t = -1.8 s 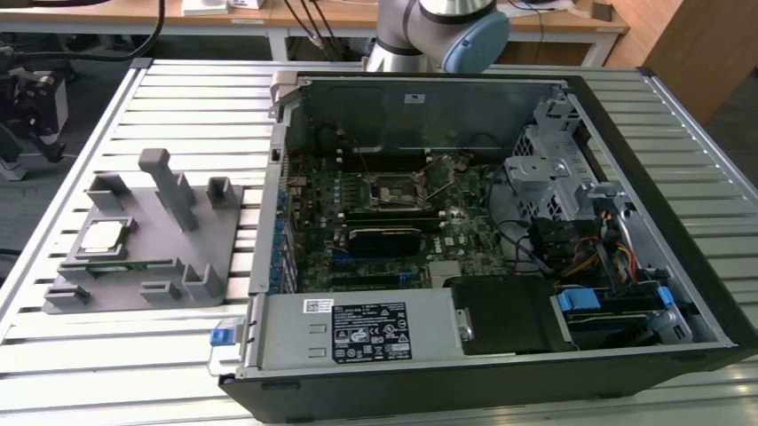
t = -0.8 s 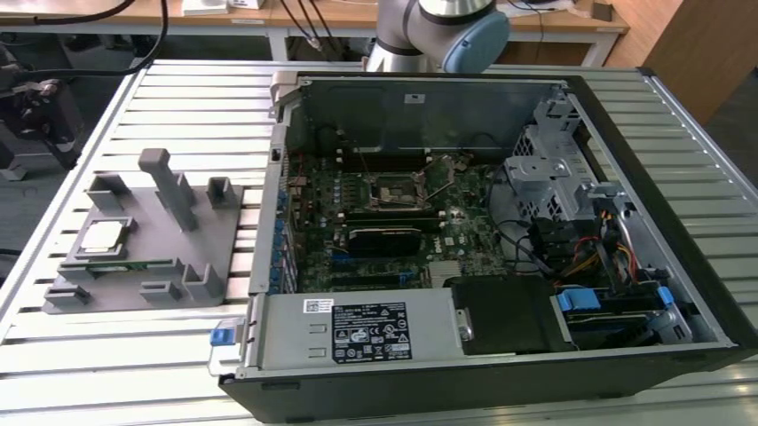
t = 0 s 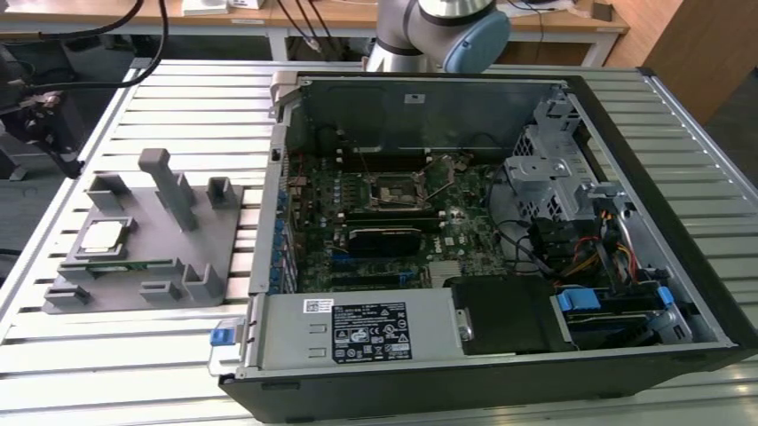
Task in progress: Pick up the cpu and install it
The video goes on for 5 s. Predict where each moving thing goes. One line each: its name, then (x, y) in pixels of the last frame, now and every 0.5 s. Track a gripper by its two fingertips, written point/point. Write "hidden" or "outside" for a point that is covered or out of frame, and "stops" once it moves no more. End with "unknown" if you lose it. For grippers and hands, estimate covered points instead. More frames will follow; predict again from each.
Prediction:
gripper: (73, 181)/(13, 182) (77, 185)/(18, 186) (79, 186)/(20, 187) (80, 187)/(22, 188) (83, 190)/(25, 192) (84, 194)/(27, 195) (87, 197)/(31, 199) (89, 200)/(33, 201) (94, 202)/(32, 204) (97, 206)/(36, 208) (99, 209)/(39, 211)

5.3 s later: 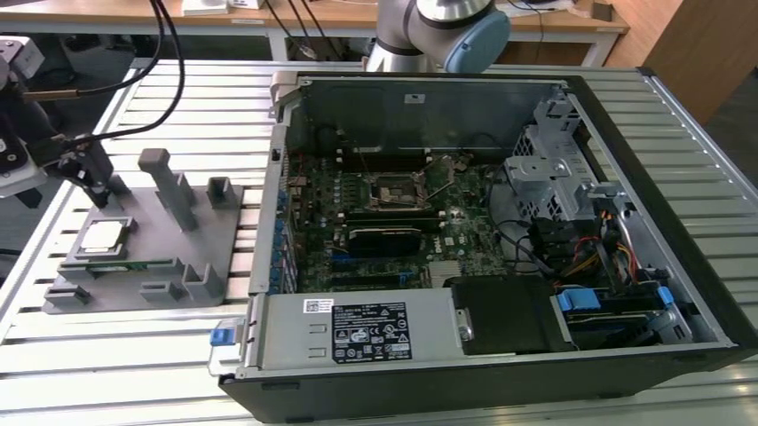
gripper: (100, 210)/(40, 212) (102, 212)/(42, 214) (103, 214)/(44, 216) (105, 216)/(46, 218) (106, 218)/(48, 220) (109, 221)/(51, 223) (110, 223)/(53, 225) (112, 225)/(55, 227) (113, 227)/(56, 229) stops

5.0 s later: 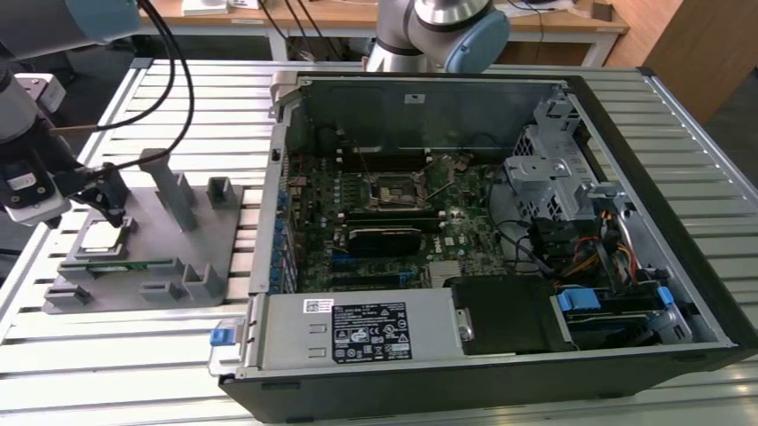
gripper: (116, 230)/(60, 233) (117, 232)/(61, 234) (118, 234)/(63, 236) (119, 236)/(65, 238) (121, 238)/(67, 240) (123, 241)/(69, 242) (124, 242)/(70, 244) (124, 243)/(71, 245) (122, 244)/(75, 246) stops

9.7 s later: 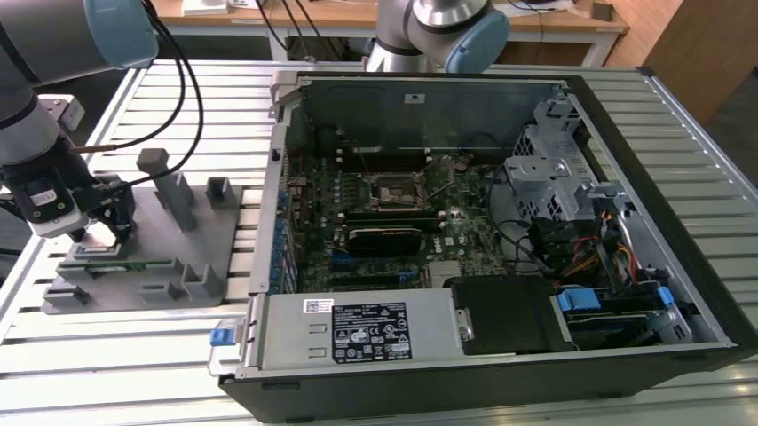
silver square CPU: (102, 237) (102, 237) (101, 236) (100, 234) (98, 233) (97, 232) (95, 230) (94, 229) (94, 229) (92, 227) (89, 223)

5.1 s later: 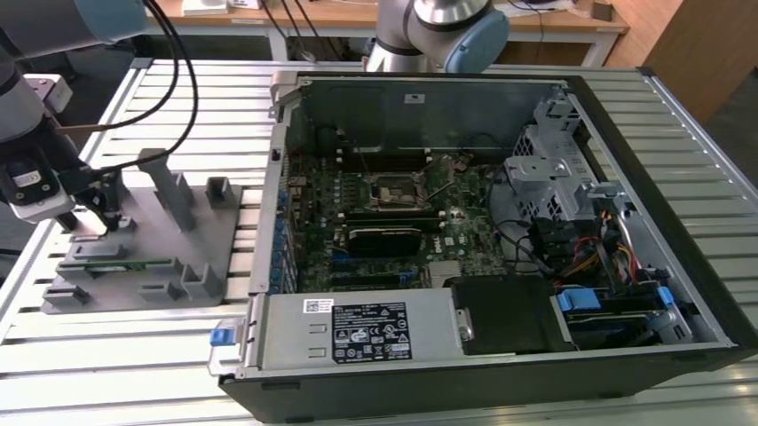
silver square CPU: (89, 222) (86, 220) (83, 217) (80, 214) (77, 211) (75, 208) (72, 206) (69, 203) (66, 200) (64, 198) (61, 195)
gripper: (111, 234)/(75, 235) (109, 230)/(73, 232) (106, 227)/(69, 228) (104, 225)/(67, 226) (101, 220)/(63, 222) (99, 218)/(61, 219) (96, 214)/(58, 216) (94, 212)/(55, 213) (92, 209)/(52, 210) (89, 206)/(50, 207) (87, 203)/(47, 204)

